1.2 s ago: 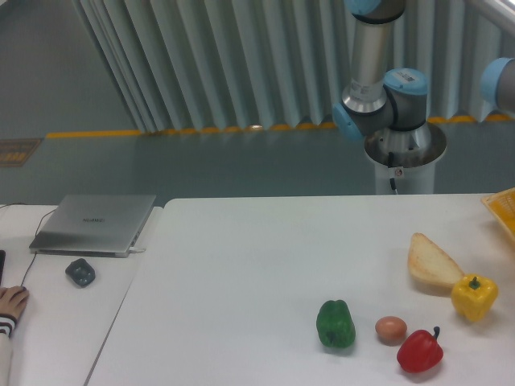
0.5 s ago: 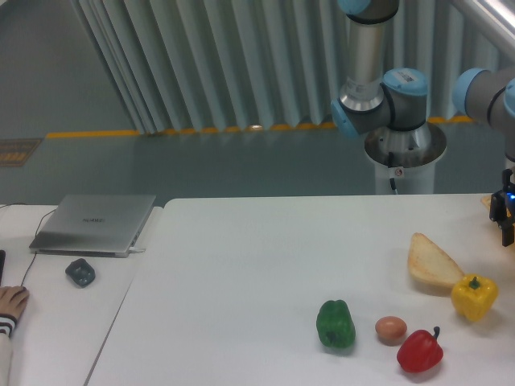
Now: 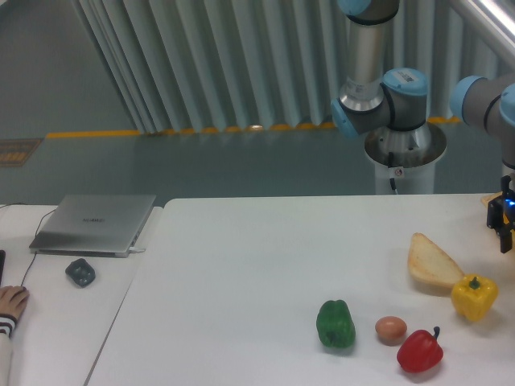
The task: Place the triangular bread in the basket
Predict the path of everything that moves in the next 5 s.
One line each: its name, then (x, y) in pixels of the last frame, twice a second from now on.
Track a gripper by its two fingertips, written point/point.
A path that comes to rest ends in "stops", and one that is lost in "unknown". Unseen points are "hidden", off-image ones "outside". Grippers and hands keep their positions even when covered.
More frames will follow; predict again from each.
gripper: outside/(508, 250) outside/(490, 242) (466, 267)/(439, 238) (427, 262)/(402, 234) (426, 266)/(409, 233) (424, 275)/(403, 243) (422, 282)/(401, 251) (422, 282)/(400, 251) (423, 284)/(400, 253) (422, 283)/(402, 256) (419, 276)/(408, 261)

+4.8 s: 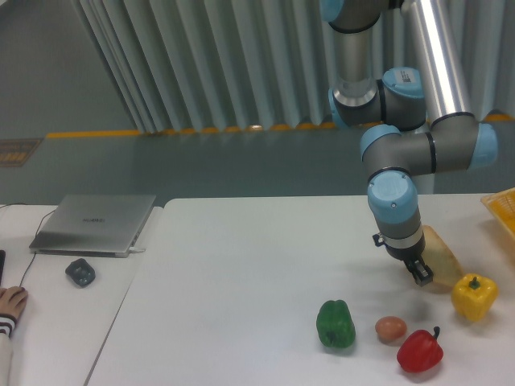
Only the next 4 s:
triangular bread: (436, 259) (435, 255) (440, 245) hidden hidden hidden hidden hidden hidden
gripper: (421, 279)/(406, 259) (414, 267)/(413, 266) (416, 257)/(416, 257) (441, 234)/(440, 234) (505, 221)/(504, 220) outside outside outside outside/(510, 215)

